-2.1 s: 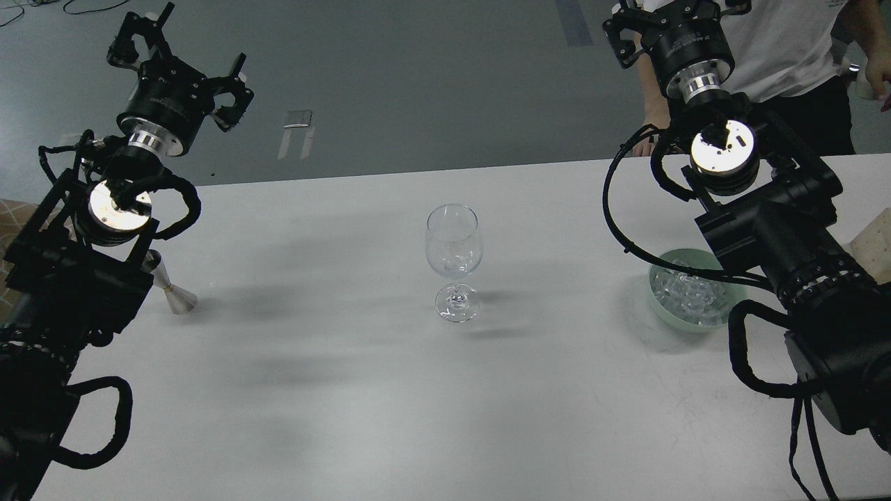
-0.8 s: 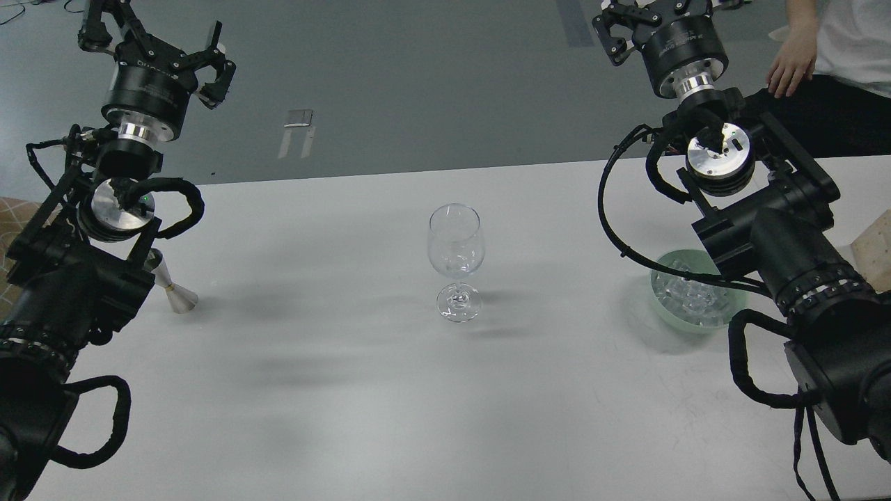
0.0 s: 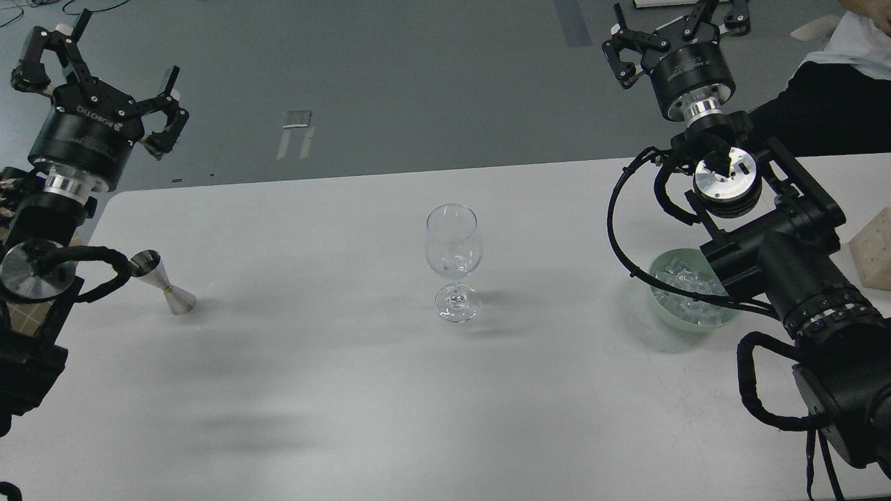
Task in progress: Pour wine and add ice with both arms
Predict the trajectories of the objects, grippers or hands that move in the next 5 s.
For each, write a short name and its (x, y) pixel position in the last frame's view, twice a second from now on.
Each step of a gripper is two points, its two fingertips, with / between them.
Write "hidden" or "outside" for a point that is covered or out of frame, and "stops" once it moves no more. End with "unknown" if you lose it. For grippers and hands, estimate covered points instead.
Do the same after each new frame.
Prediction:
robot's left gripper: (86, 16)/(168, 66) (35, 164)/(117, 198) (68, 276)/(144, 288) (114, 307)/(182, 318) (109, 296)/(178, 303) (113, 290)/(182, 298) (128, 286)/(177, 290) (131, 284)/(177, 285) (129, 281)/(176, 280) (136, 283)/(182, 282) (140, 279)/(183, 276)
robot's right gripper: outside/(620, 9) outside/(622, 30) (694, 10)/(624, 46) (697, 14)/(627, 50) (695, 17)/(625, 53) (694, 19)/(625, 55) (695, 22)/(625, 58) stops

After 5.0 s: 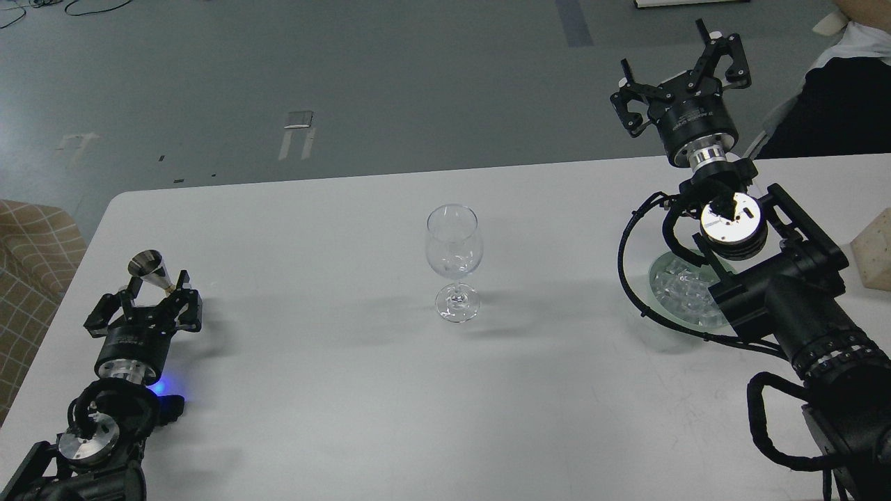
steel jigger: (164, 281) (165, 280) (171, 277) (175, 270) (197, 249) (226, 226) (254, 202) (307, 187) (360, 177) (379, 175) (406, 191)
robot's left gripper: (141, 278)/(182, 276) (151, 273)/(177, 272) (155, 260)/(181, 260) (164, 254)/(183, 254) (166, 239)/(184, 239) (183, 208)/(201, 211) (251, 192)/(268, 200) (300, 180)/(316, 190) (360, 162)/(375, 174) (385, 169)/(399, 181) (414, 182)/(427, 197)
robot's right gripper: (695, 28)/(627, 64) (694, 31)/(626, 66) (694, 30)/(626, 66) (694, 31)/(626, 66) (693, 31)/(625, 67) (693, 37)/(625, 72) (695, 37)/(627, 72) (707, 41)/(639, 75) (715, 46)/(647, 81) (715, 51)/(648, 85) (720, 56)/(652, 90)

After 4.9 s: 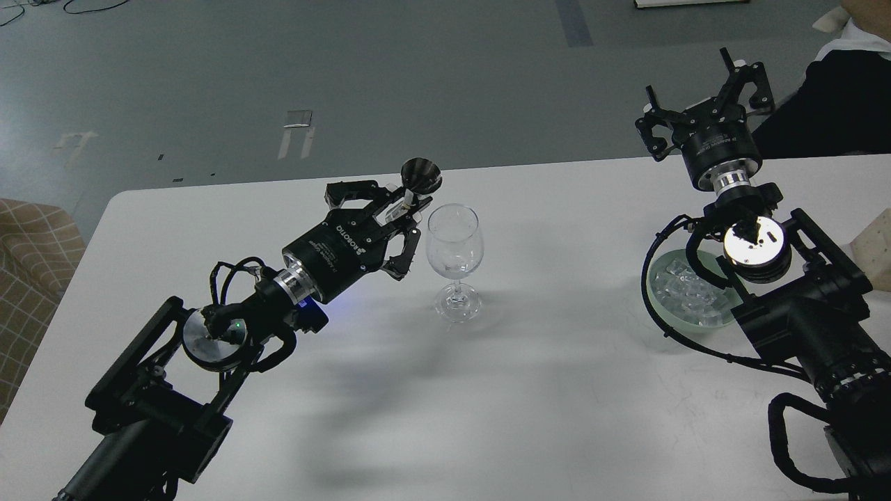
steel jigger: (406, 192) (406, 186) (402, 190) (405, 187) (411, 188) (417, 189) (421, 185) stops
robot's left gripper: (414, 182)/(427, 197) (415, 176)/(427, 191) (409, 182)/(421, 197) (416, 169)/(427, 185) (418, 174)/(427, 191) (420, 177)/(429, 194) (421, 175)/(428, 192) (424, 165)/(430, 181) (419, 162)/(424, 178) (425, 170)/(428, 186) (419, 164)/(421, 180)

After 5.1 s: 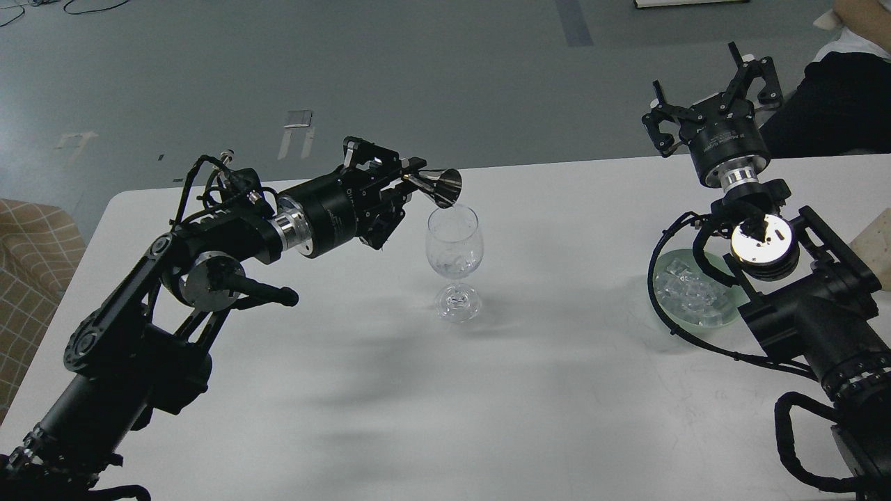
steel jigger: (425, 181) (424, 177) (420, 173) (419, 157) (419, 146) (415, 135) (318, 146) (215, 160) (188, 209) (186, 242) (176, 246)
robot's left gripper: (422, 161)/(423, 177) (422, 154)/(421, 170) (420, 152)/(418, 167) (419, 129)/(416, 143) (422, 123)/(417, 137) (426, 117)/(420, 130) (321, 75)/(328, 93) (204, 147)/(221, 160) (192, 211)/(209, 218) (176, 237)/(193, 241) (172, 242)/(190, 245)
robot's right gripper: (728, 51)/(659, 85) (734, 55)/(666, 89) (740, 54)/(670, 88) (743, 51)/(673, 85) (749, 41)/(677, 77) (763, 41)/(691, 78) (762, 44)/(690, 81) (763, 58)/(692, 94) (763, 69)/(692, 105) (772, 93)/(702, 127) (769, 107)/(700, 139)

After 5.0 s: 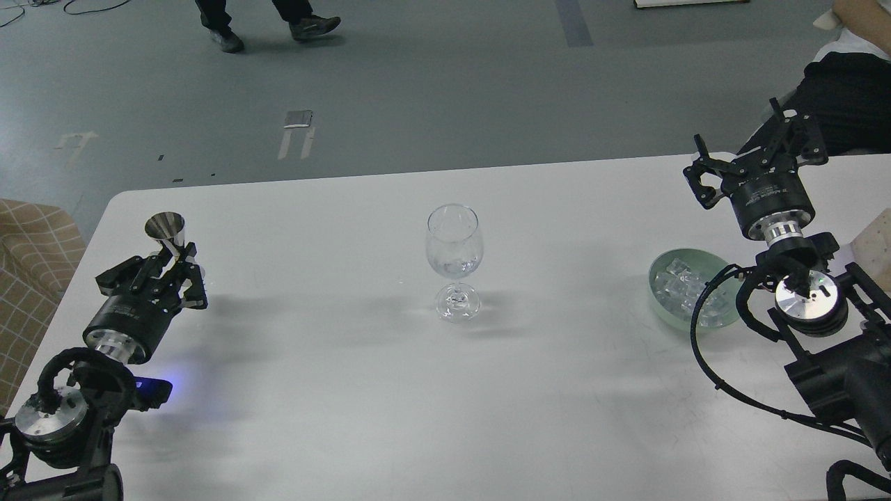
steel jigger: (175, 246) (180, 264) (184, 271) (186, 278) stops
robot's left gripper: (172, 243)/(189, 246) (172, 259)/(191, 261) (174, 264)/(195, 266) (169, 268)/(199, 272) (154, 268)/(213, 275) (128, 256)/(191, 266) (75, 173)/(151, 199) (64, 132)/(144, 161) (90, 85)/(156, 139) (165, 59)/(219, 114) (137, 33)/(201, 87)
robot's right gripper: (769, 107)/(700, 140) (777, 109)/(707, 141) (784, 106)/(713, 138) (783, 108)/(712, 139) (784, 106)/(713, 138) (788, 106)/(717, 137) (793, 103)/(721, 136) (810, 64)/(742, 113) (884, 8)/(827, 74) (749, 26)/(768, 64) (696, 111)/(750, 98)

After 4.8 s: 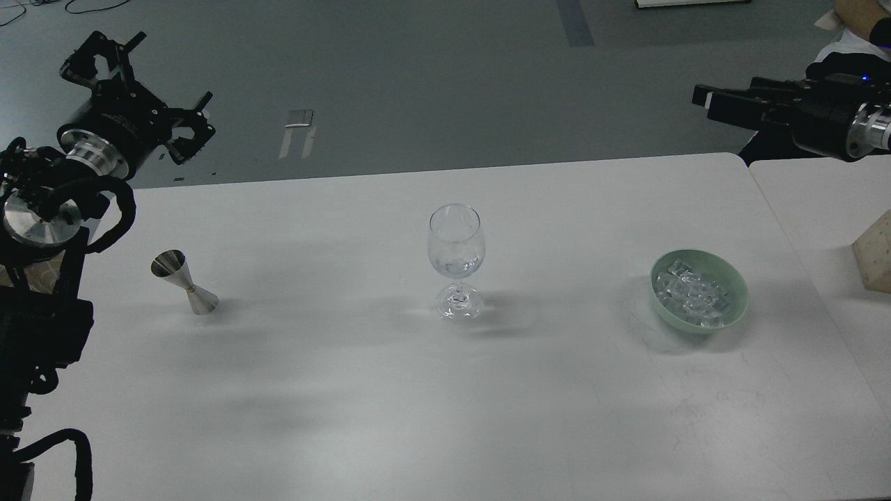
robot's left gripper: (149, 40)/(209, 94) (140, 41)/(203, 95) (149, 53)/(212, 105) (157, 72)/(218, 121) (161, 77)/(221, 126) (167, 77)/(226, 125) (165, 76)/(225, 125) (168, 83)/(227, 131) (171, 92)/(229, 139) stops
robot's right gripper: (696, 95)/(747, 91) (672, 196)/(714, 181) (678, 279)/(718, 259) (667, 299)/(711, 278) (654, 309)/(697, 290) (664, 307)/(706, 289) (661, 294)/(704, 276) (672, 287)/(716, 270) (680, 296)/(717, 283) (697, 290)/(701, 288) (695, 288)/(699, 287)

